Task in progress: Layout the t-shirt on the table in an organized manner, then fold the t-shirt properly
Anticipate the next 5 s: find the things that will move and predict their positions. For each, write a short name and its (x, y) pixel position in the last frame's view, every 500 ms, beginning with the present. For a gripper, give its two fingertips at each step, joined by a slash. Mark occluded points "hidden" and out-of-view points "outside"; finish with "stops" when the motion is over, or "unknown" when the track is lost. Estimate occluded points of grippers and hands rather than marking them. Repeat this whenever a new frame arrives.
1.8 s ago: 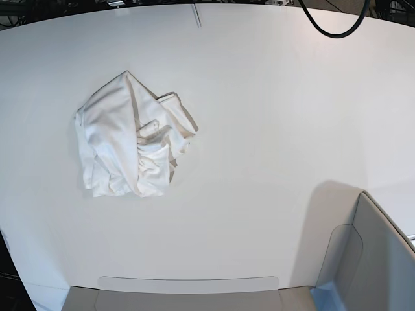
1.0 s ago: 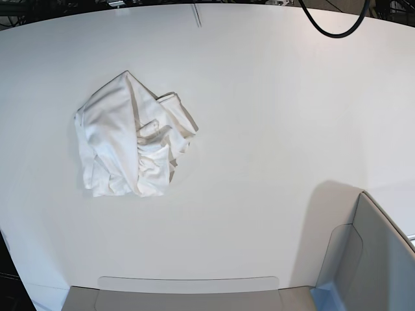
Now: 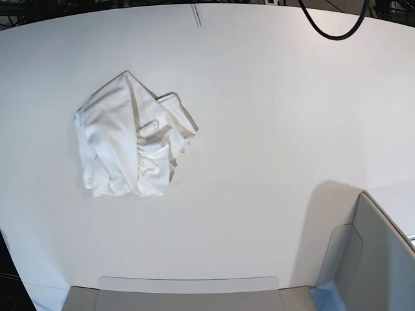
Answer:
robot's left gripper: outside outside outside outside outside (366, 5)/(366, 6) (307, 51)/(297, 52) (249, 89)/(229, 85) (198, 102)/(179, 88) (241, 120)/(216, 113) (255, 117)/(231, 111)
robot's right gripper: outside outside outside outside outside (94, 0)/(93, 0) (112, 39)/(105, 41) (134, 86)/(121, 89) (106, 100)/(93, 100) (129, 120)/(116, 121) (149, 140)/(136, 141)

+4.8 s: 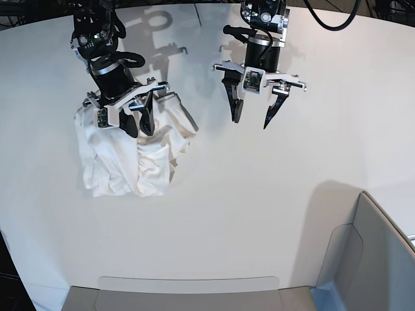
white t-shirt: (132, 139) (132, 139) (132, 139) (132, 139) (138, 140) (169, 142) (200, 143) (213, 142) (219, 141) stops
robot's left gripper: (256, 120)/(231, 113) (255, 118)/(230, 112) (255, 115)/(230, 108) (254, 110)/(230, 104) (254, 110)/(230, 104) (254, 110)/(229, 104) (257, 98)/(233, 92) (254, 91)/(232, 86) stops
robot's right gripper: (145, 135)/(132, 136) (152, 136)/(136, 135) (158, 148)/(142, 146) (158, 146)/(143, 142) (162, 154)/(160, 154) (205, 187)/(204, 187) (306, 165)/(305, 166) (307, 149)/(301, 164) (200, 147)/(189, 158) (162, 139)/(153, 150) (180, 175)/(180, 176)

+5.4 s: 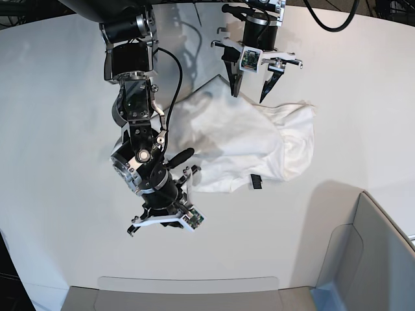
white t-shirt: (220, 142) (220, 142) (220, 142) (220, 142) (220, 143) (219, 143) (216, 137) (237, 137) (258, 137) stops
robot's left gripper: (253, 96)/(231, 90) (263, 107)/(239, 102) (296, 117)/(274, 110) (291, 110)/(272, 99) (280, 117)/(267, 106) (272, 110)/(271, 109) (260, 111)/(259, 110) (315, 142)/(314, 142) (337, 151)/(335, 151) (333, 144)/(331, 144) (333, 144)/(331, 144)
robot's right gripper: (178, 231)/(178, 231) (178, 171)/(163, 183) (136, 126)/(119, 132) (139, 101)/(123, 106) (143, 94)/(126, 99) (148, 122)/(132, 126) (156, 170)/(140, 175) (162, 164)/(146, 172) (180, 104)/(166, 115) (197, 105)/(185, 118) (206, 106)/(196, 118)

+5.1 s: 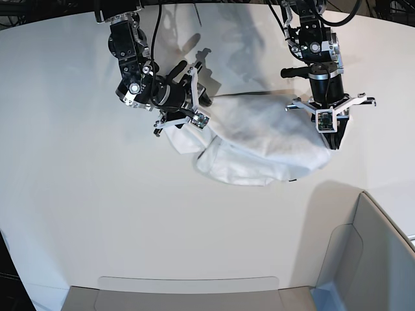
white t-shirt: (255, 137) (237, 160) (218, 184) (219, 177) (212, 171) (203, 170) (201, 169) stops
robot's left gripper: (333, 144)/(331, 144) (331, 138)/(330, 138) (326, 115)/(325, 115) (326, 113)/(325, 112) (323, 107)/(322, 107) stops
robot's right gripper: (205, 109)/(197, 119) (185, 165)/(184, 166) (176, 281)/(174, 282) (179, 248)/(170, 252) (179, 237)/(159, 248) (124, 244)/(107, 247) (136, 231)/(118, 239) (133, 206)/(116, 215) (126, 151)/(108, 163) (124, 125)/(108, 135) (135, 124)/(119, 134)

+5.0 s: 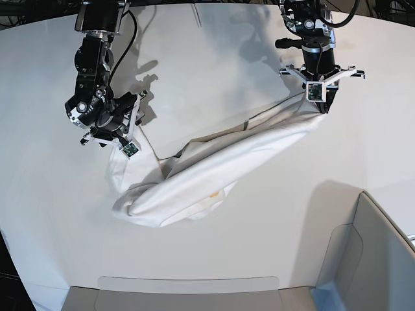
white t-shirt: (200, 167) (202, 168) (206, 171) (219, 200) (227, 227) (243, 279) (235, 209) (232, 178) (237, 193) (242, 194) (248, 166)
robot's left gripper: (322, 109)/(321, 109) (323, 112)/(322, 112) (344, 143)/(343, 143) (384, 192)/(382, 192) (386, 235)/(385, 235) (409, 276)/(408, 277) (358, 164)/(356, 164) (354, 123)/(353, 123) (377, 152)/(375, 152) (413, 149)/(412, 150) outside
robot's right gripper: (134, 124)/(119, 134) (124, 136)/(123, 137) (63, 193)/(62, 194) (35, 245)/(34, 245) (45, 284)/(45, 284) outside (51, 207)/(50, 207) (60, 178)/(60, 178) (45, 226)/(44, 227) (45, 250)/(44, 250) (48, 234)/(47, 234)

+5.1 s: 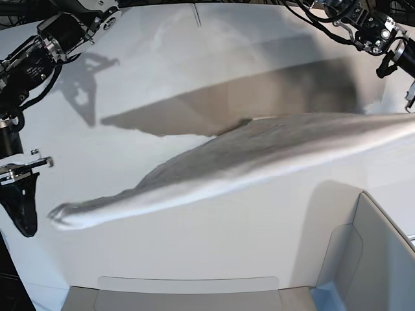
white t-shirt: (250, 159) (308, 101) (309, 99) (310, 98) (311, 99) (315, 102) (308, 109) (263, 121) (237, 124) (232, 121) (231, 120)
robot's left gripper: outside outside outside outside outside outside outside outside outside (380, 92)/(364, 96) (363, 92)/(348, 95)
robot's right gripper: (25, 236)/(24, 236) (33, 238)/(33, 238) (178, 136)/(171, 147) (212, 85)/(213, 97) (220, 96)/(222, 106) (219, 109)/(219, 110) (179, 169)/(178, 170) (134, 210)/(133, 211) (114, 204)/(113, 205) (137, 181)/(136, 181) (138, 177)/(137, 177)

